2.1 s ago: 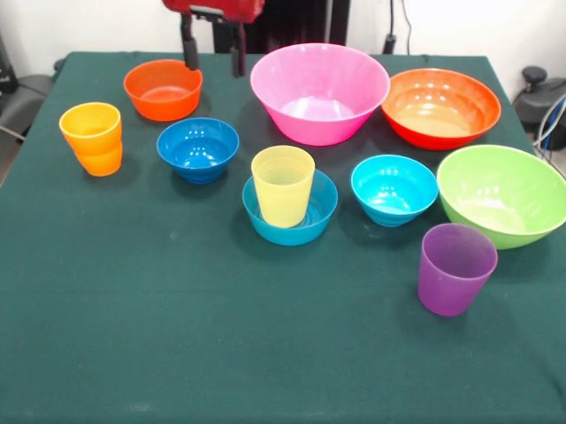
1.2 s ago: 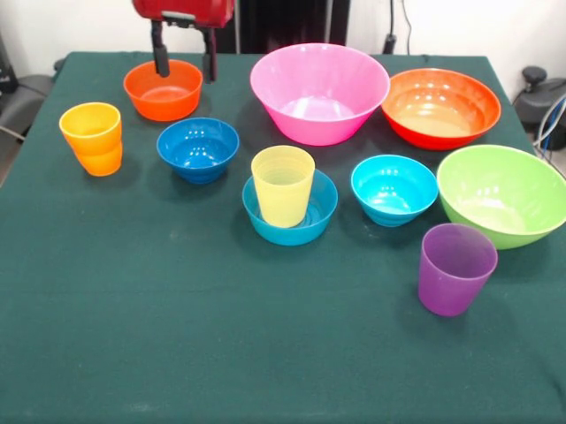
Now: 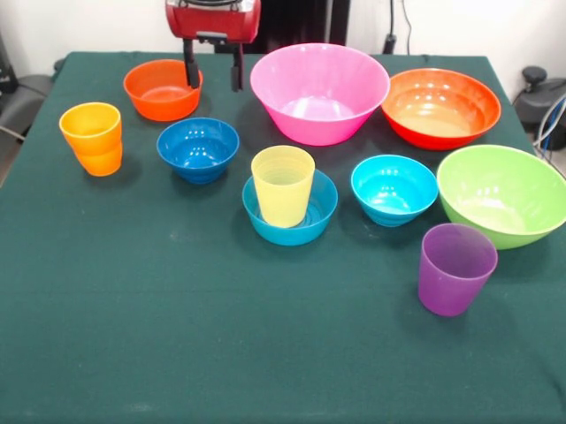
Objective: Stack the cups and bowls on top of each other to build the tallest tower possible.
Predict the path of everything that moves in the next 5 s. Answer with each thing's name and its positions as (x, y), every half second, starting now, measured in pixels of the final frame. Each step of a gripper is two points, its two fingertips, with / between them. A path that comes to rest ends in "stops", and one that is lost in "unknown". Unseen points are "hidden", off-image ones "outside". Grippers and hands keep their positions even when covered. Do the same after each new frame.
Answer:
gripper: (236, 90)/(204, 88) (238, 94)/(208, 92) (238, 98)/(208, 97) (211, 95)/(181, 93) (177, 90)/(147, 87) (187, 97)/(159, 96) (191, 99)/(163, 99) (197, 101)/(168, 102) (195, 95)/(166, 95) (194, 88)/(166, 88) (191, 87)/(163, 88)

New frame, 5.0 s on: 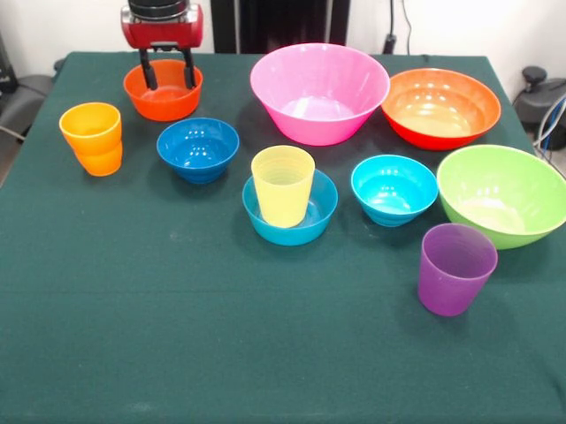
gripper: (191, 88)/(163, 88) (191, 84)/(163, 85) (187, 70)/(159, 71) (181, 59)/(151, 60) (194, 61)/(164, 62) (214, 64)/(184, 66) (227, 86)/(199, 90) (247, 108)/(221, 112) (243, 109)/(216, 113) (196, 92)/(167, 93) (184, 85)/(154, 86)

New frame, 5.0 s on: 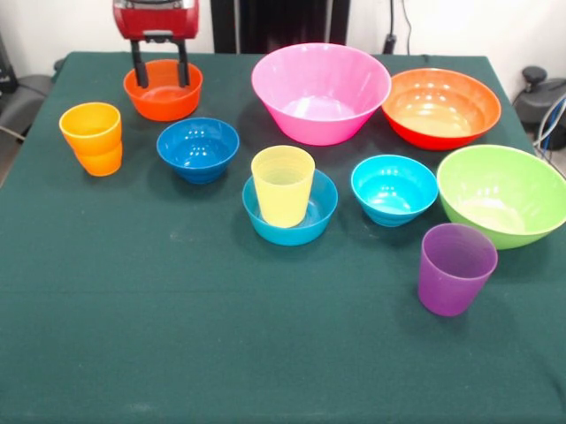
small orange bowl: (164, 89) (163, 89) (163, 89) (163, 89) (163, 89) (164, 89) (164, 85) (165, 76) (156, 72) (151, 72) (150, 77)
gripper: (200, 89)/(170, 90) (207, 90)/(177, 92) (207, 90)/(177, 92) (208, 86)/(179, 88) (212, 82)/(183, 84) (216, 85)/(188, 87) (220, 94)/(194, 98) (221, 98)/(196, 102) (208, 96)/(182, 99) (193, 79)/(166, 81) (164, 29)/(133, 29)

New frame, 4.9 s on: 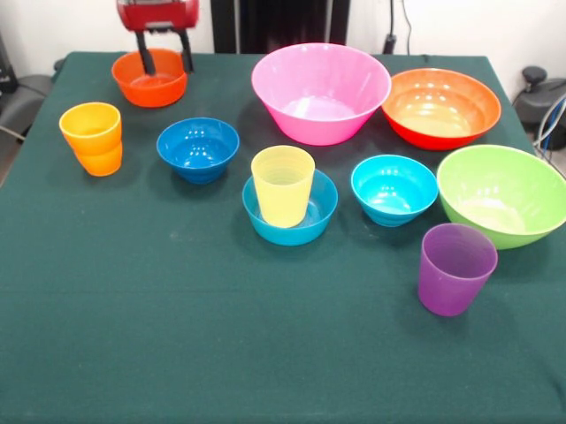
gripper: (188, 70)/(160, 72) (161, 25)/(130, 25) (167, 36)/(135, 36) (187, 63)/(156, 65) (197, 67)/(168, 70) (193, 66)/(163, 70) (185, 66)/(156, 69) (191, 71)/(163, 75) (189, 72)/(161, 76) (160, 56)/(131, 57) (144, 49)/(115, 49)

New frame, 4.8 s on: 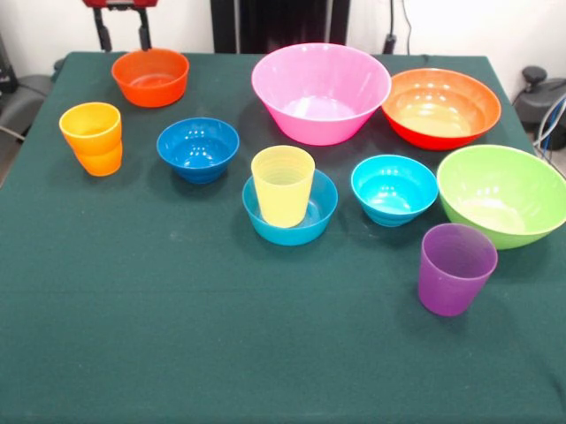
gripper: (147, 50)/(118, 50) (143, 48)/(114, 49) (146, 54)/(117, 55) (145, 60)/(117, 61) (171, 71)/(144, 74) (184, 77)/(160, 81) (182, 79)/(158, 84) (182, 79)/(158, 84) (183, 79)/(159, 84) (181, 79)/(157, 83) (170, 75)/(146, 79)

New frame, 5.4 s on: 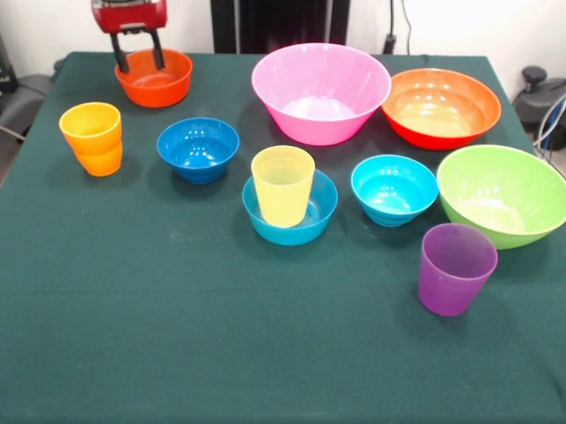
gripper: (157, 68)/(137, 70) (147, 69)/(147, 69) (147, 69)/(147, 69) (160, 68)/(134, 71) (157, 65)/(130, 68) (157, 65)/(131, 67) (169, 68)/(144, 72) (167, 68)/(142, 71) (164, 68)/(139, 71) (159, 67)/(133, 70) (139, 58)/(113, 60)

